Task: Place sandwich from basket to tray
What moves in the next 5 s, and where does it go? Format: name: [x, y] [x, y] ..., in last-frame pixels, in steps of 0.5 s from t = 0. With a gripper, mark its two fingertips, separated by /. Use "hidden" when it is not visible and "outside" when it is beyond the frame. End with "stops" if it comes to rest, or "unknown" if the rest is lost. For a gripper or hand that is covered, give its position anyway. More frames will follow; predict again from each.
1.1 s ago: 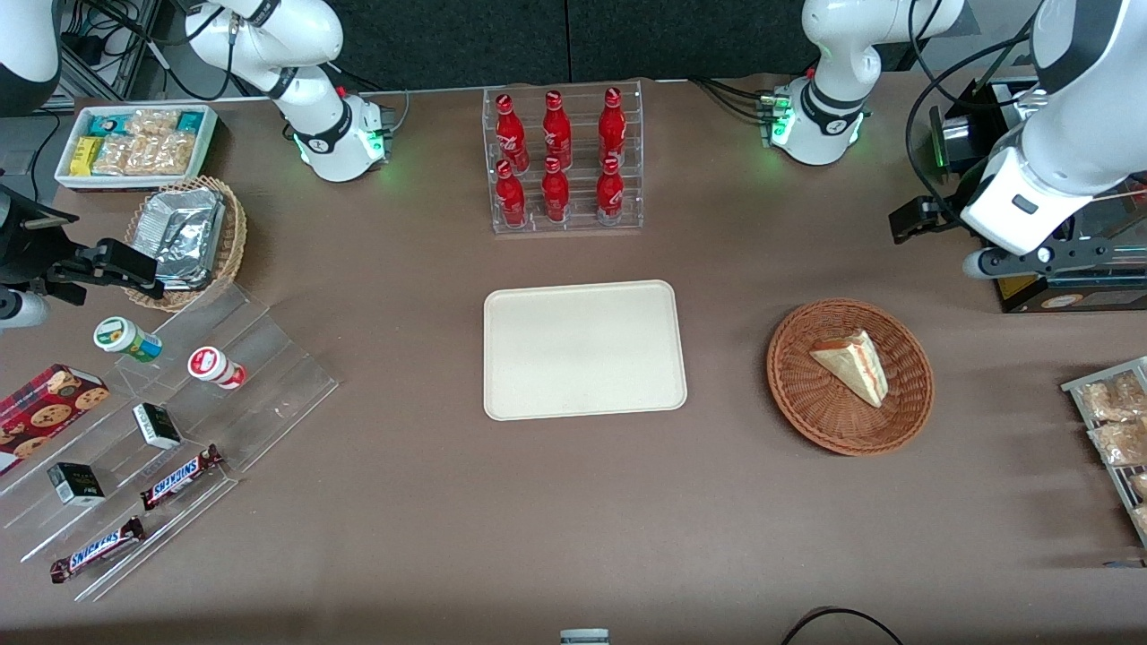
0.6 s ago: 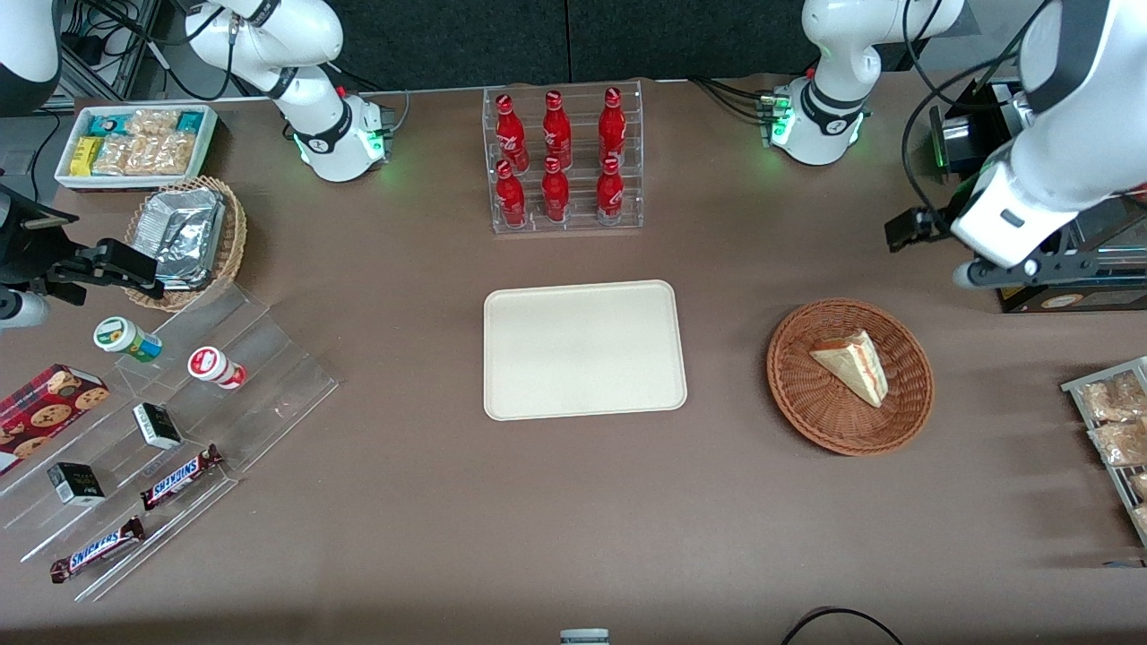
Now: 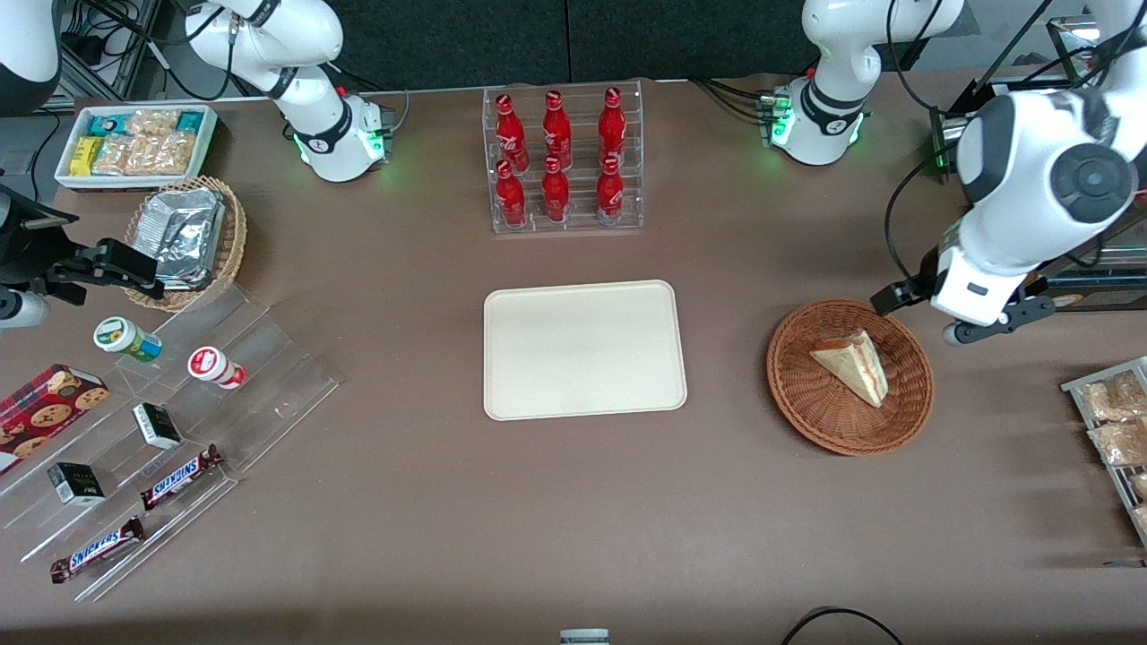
triangular sandwich: [853, 366] [853, 366] [853, 366] [851, 365] [841, 363] [831, 361] [785, 357] [697, 350] [631, 347] [604, 348] [592, 349]
gripper: [881, 310]/[935, 291] [862, 340]/[903, 311] [848, 364]/[882, 333] [839, 367]/[871, 335] [846, 361]/[864, 341] [854, 351]/[863, 342] [782, 333]/[790, 329] [690, 315]/[698, 312] [621, 317]/[630, 316] [591, 323]/[599, 323] [584, 329]/[592, 329]

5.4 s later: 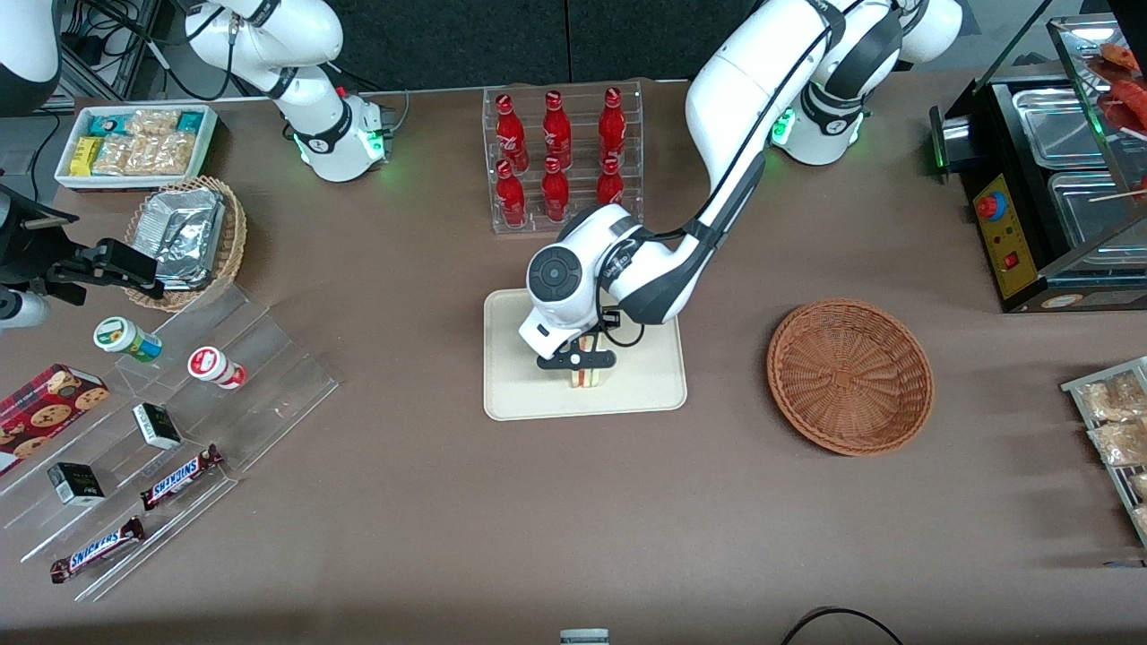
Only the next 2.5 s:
gripper: [584, 331]/[591, 331] [571, 330]/[602, 329] [563, 329]/[611, 326] [621, 351]/[674, 340] [709, 364]/[765, 351] [803, 341]/[862, 324]

